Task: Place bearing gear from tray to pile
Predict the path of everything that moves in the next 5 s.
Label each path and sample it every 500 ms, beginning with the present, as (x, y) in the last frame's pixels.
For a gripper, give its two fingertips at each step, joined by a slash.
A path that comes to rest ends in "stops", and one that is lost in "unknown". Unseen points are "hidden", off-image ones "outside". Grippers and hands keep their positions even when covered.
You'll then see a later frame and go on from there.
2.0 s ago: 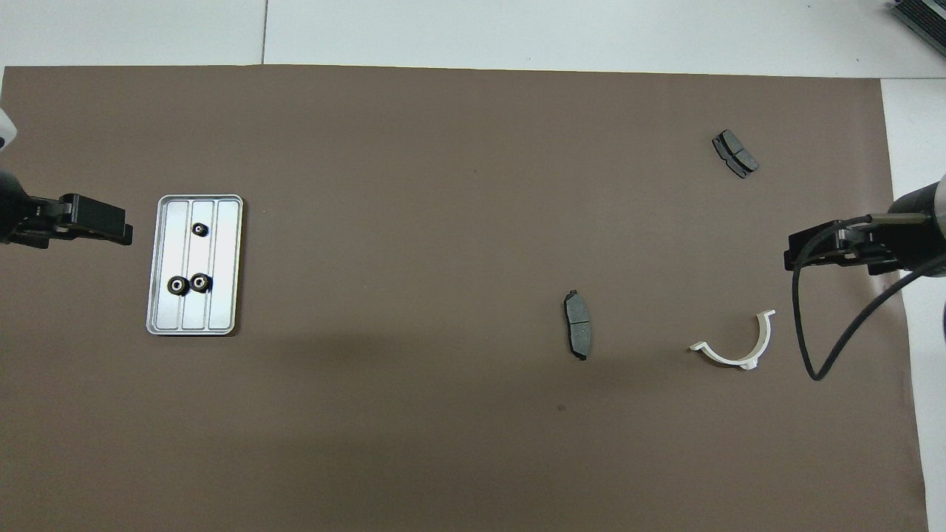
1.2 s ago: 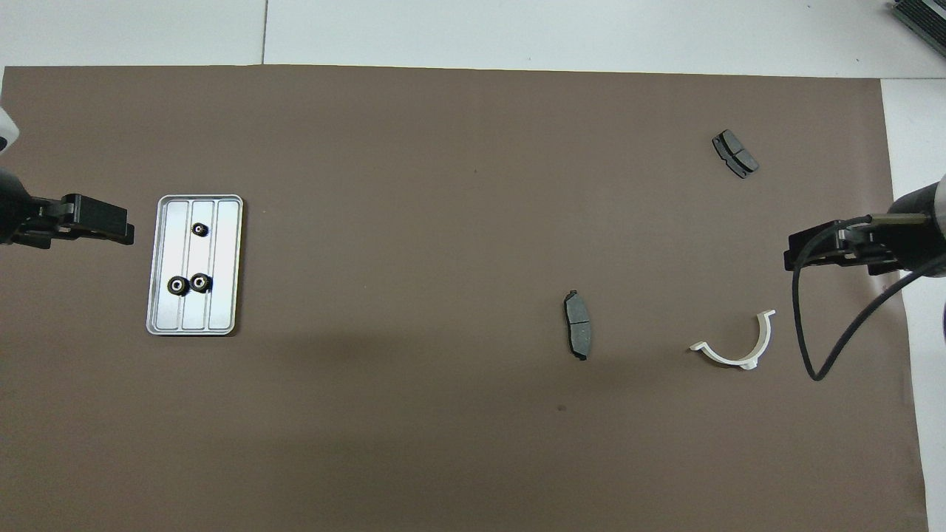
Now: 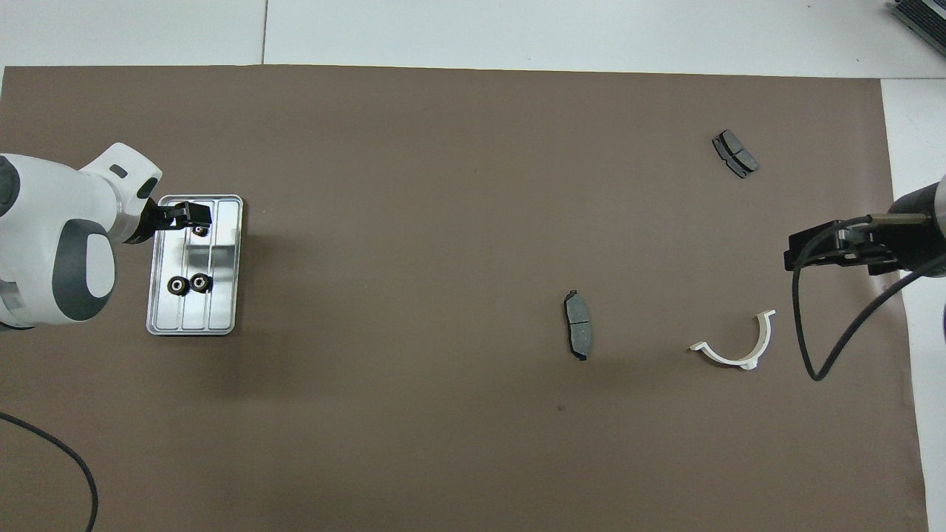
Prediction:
small black bearing gear: (200, 229) (200, 229) (202, 228) (231, 216) (260, 203) hidden hidden hidden (446, 244) stops
robot's left gripper: (208, 220)/(156, 228) (203, 225)/(177, 229) (207, 224)/(183, 228) (204, 224)/(191, 226) (225, 202)/(212, 206) (381, 205)/(368, 210) (452, 232)/(441, 237) (457, 231)/(424, 245) (346, 200)/(296, 231) (228, 218)/(183, 256) (199, 256)/(168, 299)
robot's right gripper: (869, 265)/(791, 261) (869, 265)/(791, 261) (902, 266)/(823, 257) (893, 265)/(813, 259) (903, 265)/(820, 259) (881, 259)/(801, 255) (875, 259)/(795, 251) (860, 270)/(781, 264) (851, 259)/(773, 255) (746, 214)/(679, 211) (613, 192)/(555, 187)

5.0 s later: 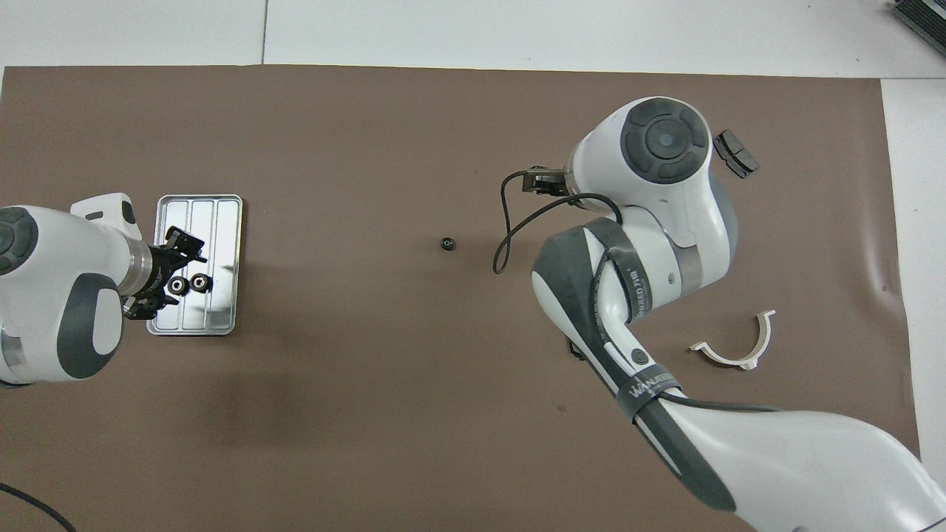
larger black bearing gear: (201, 282) (201, 282) (201, 282) (200, 277) (197, 270) (186, 254) (178, 241) stops
robot's left gripper: (198, 256)/(170, 297) (200, 257)/(183, 291) (201, 258)/(187, 287) (200, 262)/(192, 279) (197, 255)/(187, 272) (181, 236)/(163, 249) (186, 231)/(168, 243) stops
robot's right gripper: (602, 192)/(543, 187) (515, 189)/(461, 186) (468, 208)/(415, 209) (472, 212)/(420, 212) (472, 230)/(421, 231) (474, 242)/(425, 243) (462, 238)/(433, 239) (459, 237)/(437, 237) stops

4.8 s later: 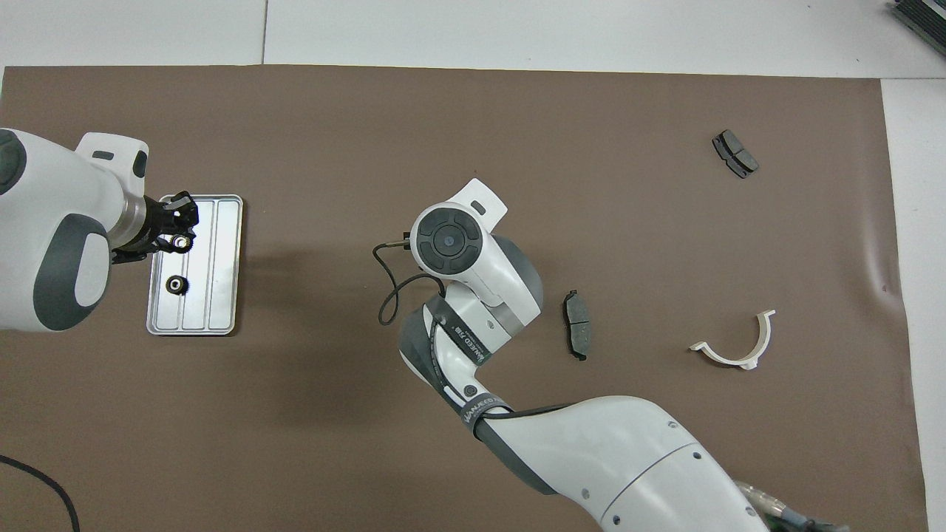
larger black bearing gear: (180, 242) (185, 240) (279, 230) (383, 221) (464, 222) (467, 228) (467, 231) (467, 232) (467, 232) hidden hidden
robot's left gripper: (186, 231)/(168, 243) (189, 229)/(170, 242) (245, 211)/(225, 221) (397, 210)/(378, 219) (471, 209)/(454, 217) (478, 215)/(452, 227) (472, 216)/(428, 239) (333, 188)/(286, 226) (213, 218)/(175, 261) (179, 253)/(143, 294) (183, 264)/(158, 292)
robot's right gripper: (454, 238)/(441, 239) (458, 234)/(445, 235) (549, 178)/(535, 178) (672, 155)/(658, 153) (720, 164)/(706, 161) (712, 188)/(691, 182) (701, 186)/(665, 177) (604, 167)/(567, 159) (515, 192)/(474, 189) (484, 219)/(444, 220) (480, 227)/(451, 228)

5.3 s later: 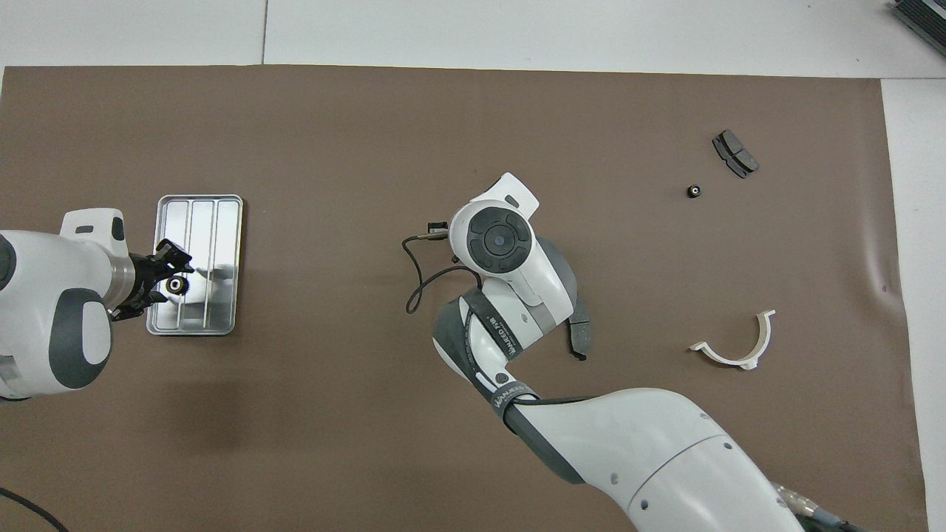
larger black bearing gear: (177, 285) (177, 284) (176, 272) (267, 236) (379, 223) (462, 225) (466, 234) (466, 235) (466, 235) (466, 235) hidden
robot's left gripper: (185, 266)/(161, 293) (177, 272)/(163, 286) (177, 263)/(163, 277) (252, 213)/(234, 224) (427, 215)/(411, 226) (469, 216)/(453, 225) (482, 215)/(442, 239) (431, 191)/(386, 218) (300, 180)/(247, 199) (207, 195)/(150, 203) (188, 239)/(124, 236)
robot's right gripper: (477, 227)/(457, 228) (489, 226)/(470, 226) (621, 173)/(602, 173) (699, 192)/(680, 190) (690, 236)/(671, 231) (683, 252)/(658, 246) (690, 216)/(645, 206) (608, 181)/(564, 175) (521, 182)/(478, 180) (477, 209)/(436, 213) (489, 228)/(451, 235)

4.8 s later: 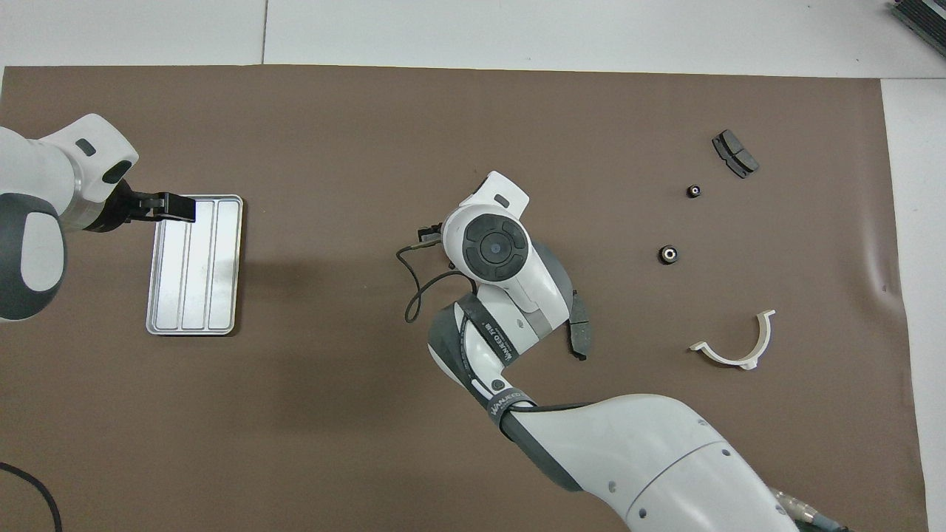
robot's left gripper: (187, 222)/(125, 221) (171, 258)/(101, 251) (132, 261)/(54, 251) (135, 266)/(59, 257) (132, 265)/(56, 256) (115, 250)/(34, 241) stops
robot's right gripper: (484, 226)/(444, 234) (488, 228)/(460, 233) (484, 228)/(467, 232) (583, 183)/(565, 185) (681, 160)/(662, 160) (656, 164)/(638, 165) (663, 171)/(620, 174) (717, 180)/(664, 181) (871, 221)/(801, 211) (888, 248)/(811, 235) (882, 238)/(809, 227)

